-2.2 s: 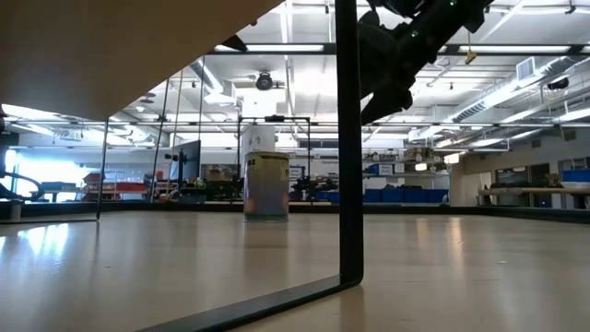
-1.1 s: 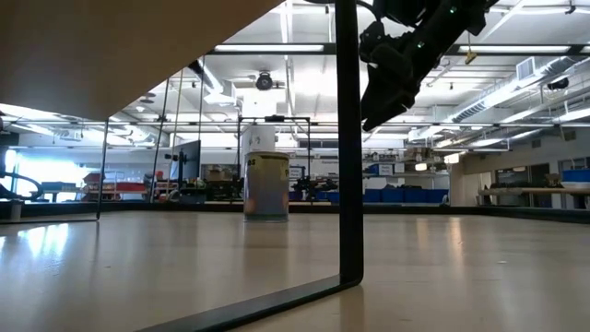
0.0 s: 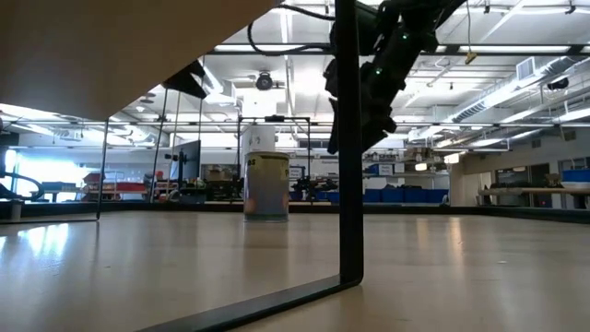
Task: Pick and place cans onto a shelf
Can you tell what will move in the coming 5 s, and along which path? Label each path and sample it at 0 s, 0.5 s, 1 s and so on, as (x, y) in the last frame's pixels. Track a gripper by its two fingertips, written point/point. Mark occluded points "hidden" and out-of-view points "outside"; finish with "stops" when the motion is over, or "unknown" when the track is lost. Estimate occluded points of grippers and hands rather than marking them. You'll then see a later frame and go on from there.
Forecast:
yellow-labelled tin can: (266, 186) (248, 186) (230, 185) (230, 185) (230, 185) (230, 185) (228, 158) (223, 118) hidden hidden hidden
robot's left gripper: (204, 102)/(203, 82) (214, 112)/(212, 94) (222, 130)/(215, 114) (221, 138)/(222, 123) (233, 152)/(230, 148) (237, 176)/(231, 178) (237, 181)/(235, 182) (204, 77)/(194, 59) (129, 40)/(95, 11) (105, 50)/(54, 22) (106, 51)/(45, 17)
robot's right gripper: (330, 154)/(348, 161) (281, 180)/(303, 186) (287, 149)/(311, 162) (339, 101)/(361, 111) (345, 99)/(368, 109) (346, 98)/(369, 110) (346, 99)/(369, 110) (337, 88)/(360, 103) (325, 67)/(354, 91) stops

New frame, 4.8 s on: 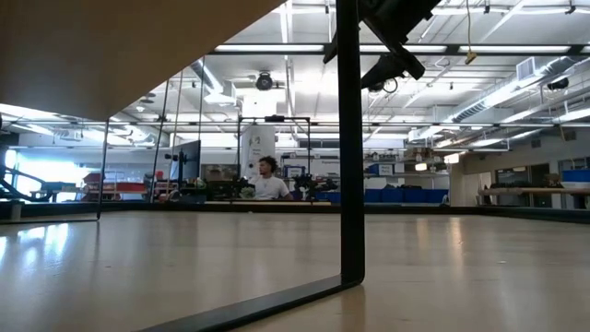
robot's left gripper: (107, 57)/(51, 27) (107, 49)/(46, 15) (109, 39)/(47, 3) (100, 42)/(35, 5) (100, 40)/(33, 1) (98, 37)/outside (105, 28)/outside (50, 8)/outside (64, 16)/outside (60, 19)/outside (62, 10)/outside

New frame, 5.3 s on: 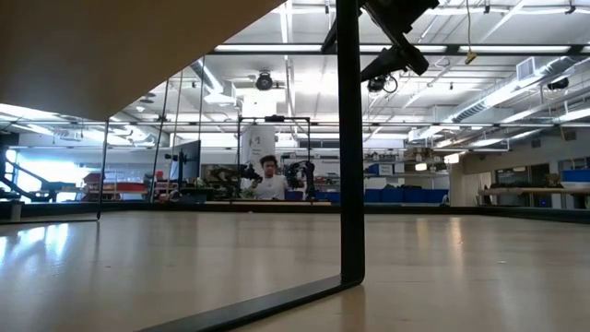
robot's left gripper: (63, 8)/outside outside outside (214, 42)/(214, 42) (199, 60)/(199, 60) (209, 69)/(209, 69) (181, 96)/(181, 96) (173, 103)/(173, 103) (164, 97)/(164, 97) (160, 94)/(160, 94) (145, 102)/(145, 102)
robot's right gripper: (323, 51)/(352, 83) outside/(306, 25) outside outside outside outside outside outside outside outside outside

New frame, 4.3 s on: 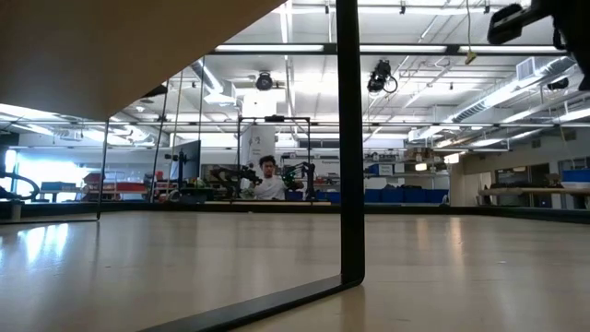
robot's left gripper: (163, 94)/(164, 94) (146, 89)/(146, 89) (155, 109)/(155, 109) (162, 104)/(162, 104) stops
robot's right gripper: outside outside outside (480, 22)/(478, 24) (460, 58)/(459, 59) (447, 85)/(447, 86) stops

